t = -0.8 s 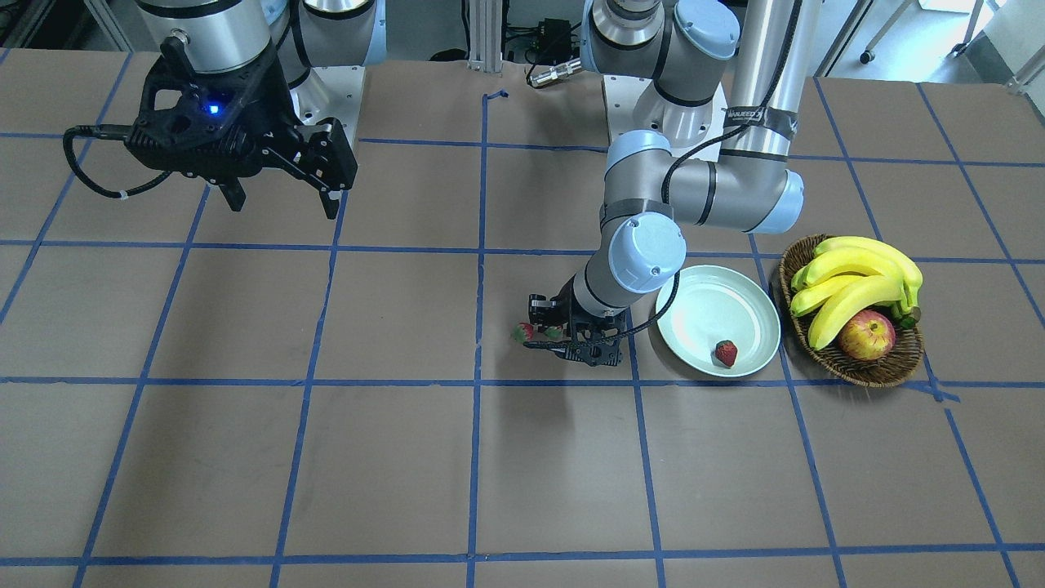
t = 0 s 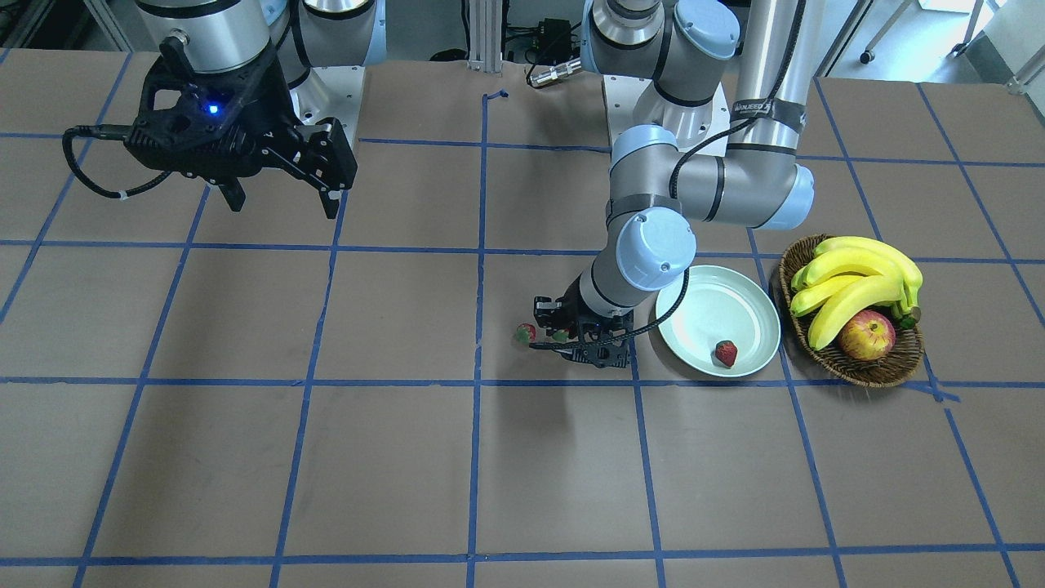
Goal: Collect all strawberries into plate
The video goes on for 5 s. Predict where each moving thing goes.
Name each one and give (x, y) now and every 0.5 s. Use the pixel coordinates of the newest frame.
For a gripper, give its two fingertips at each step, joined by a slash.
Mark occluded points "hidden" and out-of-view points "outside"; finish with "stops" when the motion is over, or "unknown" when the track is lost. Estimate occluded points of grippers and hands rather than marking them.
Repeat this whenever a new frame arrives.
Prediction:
red strawberry: (558, 333) hidden hidden hidden hidden (727, 310) (727, 310) (727, 310) (727, 310) hidden hidden
red strawberry: (524, 335) (524, 335) (524, 335) (524, 335) (524, 335) (524, 335) (524, 335) (524, 335) (524, 335) (573, 343) (638, 354)
robot's left gripper: (605, 334)/(586, 333) (725, 320)/(705, 320) (732, 308)/(714, 308) (746, 309)/(713, 310) (727, 326)/(672, 330) (619, 338)/(563, 341) (567, 339)/(512, 337) (556, 333)/(505, 331) (541, 328)/(512, 327) (539, 336)/(520, 336) (624, 350)/(604, 352)
robot's right gripper: (329, 211)/(243, 205) (324, 200)/(234, 194) (322, 187)/(231, 180) (330, 195)/(240, 188) (340, 197)/(251, 191) stops

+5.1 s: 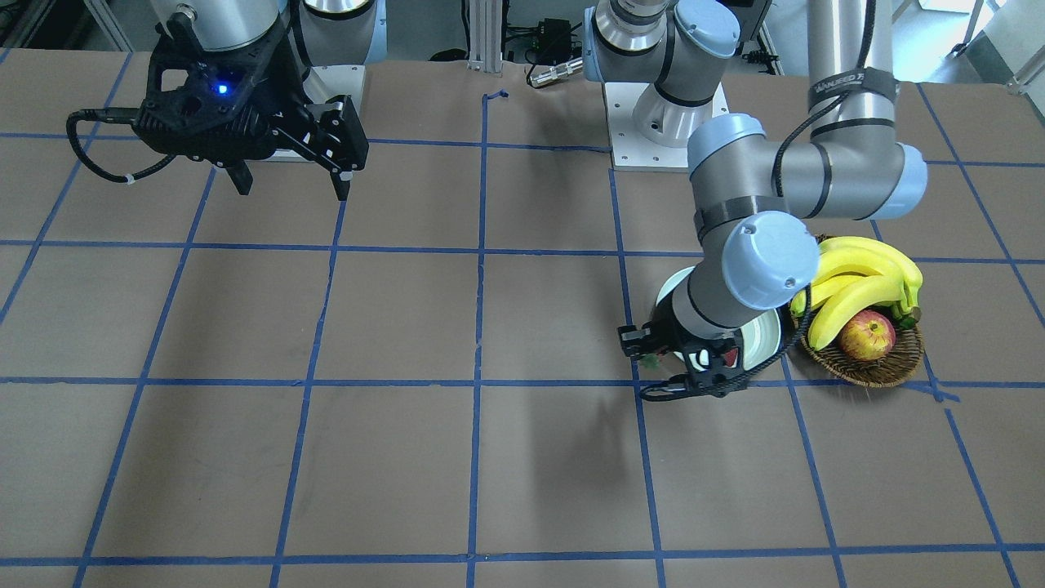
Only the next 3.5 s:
red strawberry: (650, 356) (715, 338) (708, 333) (693, 329) (678, 326) stops
robot's left gripper: (648, 349)/(629, 351) (726, 327)/(707, 330) (741, 318)/(698, 326) (805, 282)/(742, 299) (840, 221)/(771, 237) (826, 198)/(753, 211) (814, 191)/(740, 203) (807, 194)/(733, 205)

